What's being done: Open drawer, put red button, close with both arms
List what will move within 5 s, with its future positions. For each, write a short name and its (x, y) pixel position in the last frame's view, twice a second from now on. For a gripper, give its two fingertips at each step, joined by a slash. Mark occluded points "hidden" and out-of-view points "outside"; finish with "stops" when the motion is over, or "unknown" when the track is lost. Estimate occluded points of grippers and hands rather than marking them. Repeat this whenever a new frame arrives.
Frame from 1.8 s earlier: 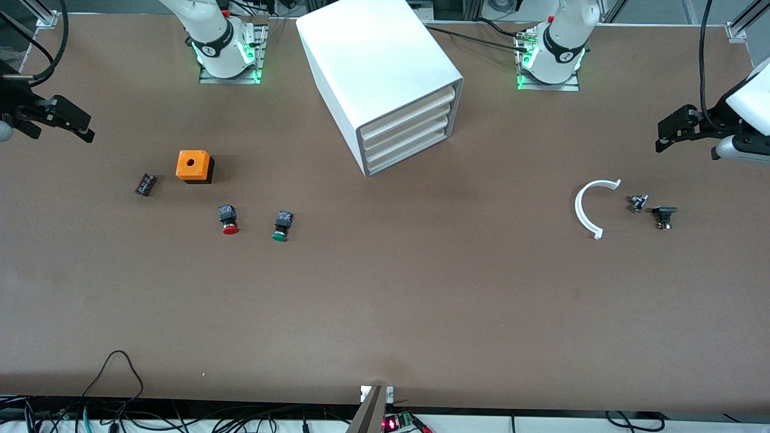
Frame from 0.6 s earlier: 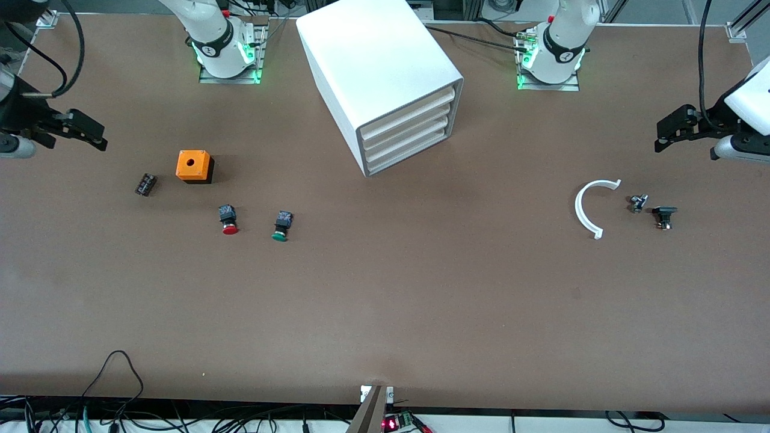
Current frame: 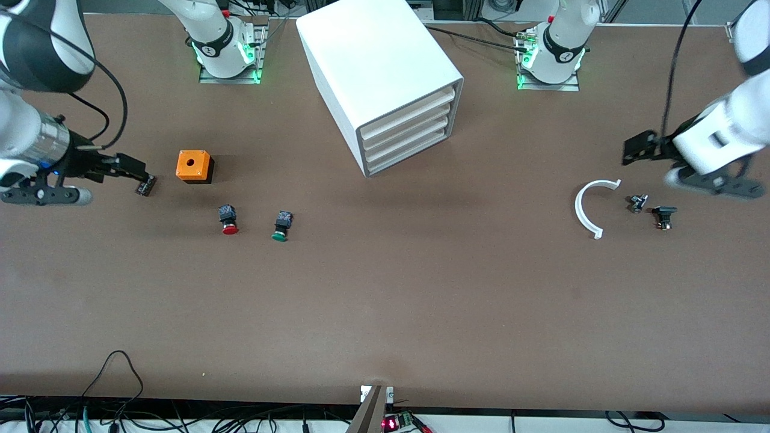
white drawer: (391, 82) (391, 82) (391, 82) (391, 82) (391, 82) (391, 82) (394, 93) (404, 114) (415, 136) (426, 158) (426, 159)
robot's left gripper: (624, 161)/(669, 171) (561, 176)/(595, 186) (487, 168)/(506, 179) (436, 137)/(449, 148) (418, 122)/(430, 132) (413, 116)/(423, 123) (416, 127)/(419, 130) (445, 175)/(447, 176) (456, 194)/(462, 197) (480, 210)/(494, 219) (510, 217)/(528, 229)
robot's right gripper: (104, 178)/(145, 179) (139, 204)/(177, 203) (141, 212)/(178, 210) (138, 213)/(176, 212) (137, 214)/(175, 212) (161, 226)/(198, 223) (195, 237)/(229, 232) (208, 237)/(239, 230) (212, 232)/(242, 221) (218, 225)/(240, 217) (226, 223)/(240, 218)

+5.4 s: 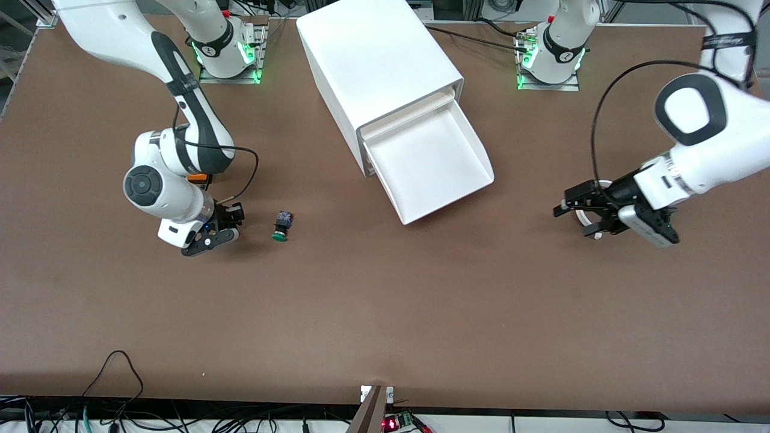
red push button: (229, 220) (240, 238) (301, 214) (364, 186) (398, 171) (413, 166) (418, 165) stops
robot's left gripper: (556, 214)/(584, 232) (631, 189)/(672, 209) (649, 164)/(697, 167) (646, 157)/(694, 153) (654, 155)/(703, 151) (656, 155)/(705, 150) (659, 156)/(707, 150) (667, 154)/(714, 147) (663, 161)/(709, 154) (583, 195)/(622, 185) (513, 215)/(545, 203)
robot's right gripper: (223, 228)/(237, 223) (227, 246)/(242, 236) (298, 226)/(309, 210) (360, 197)/(364, 180) (403, 180)/(401, 164) (414, 179)/(410, 165) (418, 176)/(413, 162) (422, 176)/(417, 155) (425, 179)/(425, 146) (340, 220)/(359, 185) (253, 243)/(293, 219)

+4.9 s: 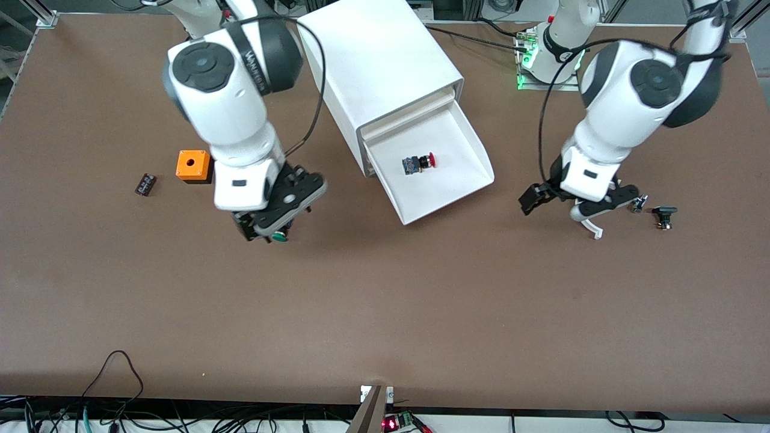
red push button: (419, 164) (419, 164) (418, 163) (411, 150) (403, 138) (397, 127) hidden hidden hidden hidden hidden
white drawer: (426, 159) (426, 159) (426, 158) (419, 146) (412, 133) (404, 116) (392, 84) stops
robot's left gripper: (527, 210)/(560, 198) (480, 218)/(508, 205) (466, 218)/(493, 205) (458, 212)/(485, 199) (444, 196)/(472, 185) (419, 166)/(449, 161) (406, 145)/(437, 143) (410, 150)/(441, 147) (467, 189)/(500, 180) (547, 183)/(588, 172) (635, 164)/(679, 157)
robot's right gripper: (270, 239)/(306, 211) (218, 244)/(263, 237) (140, 213)/(187, 216) (93, 177)/(140, 185) (28, 155)/(80, 161) (26, 150)/(78, 156) (34, 148)/(86, 151) (38, 131)/(89, 133) stops

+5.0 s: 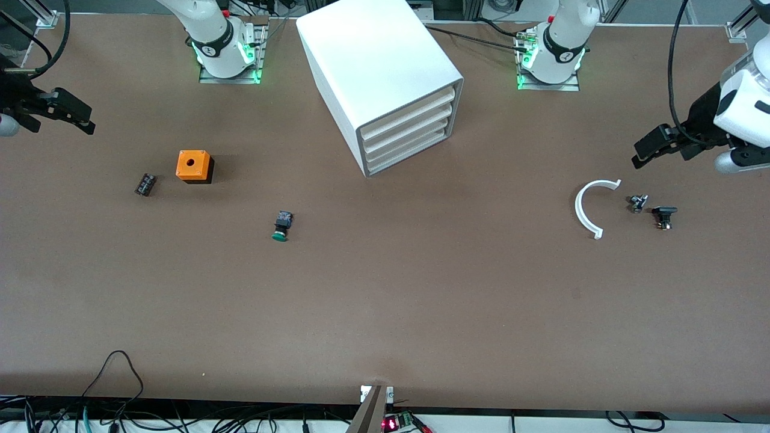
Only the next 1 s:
robot's left gripper: (635, 164)/(680, 157) (635, 149)/(684, 146) (637, 148)/(687, 146)

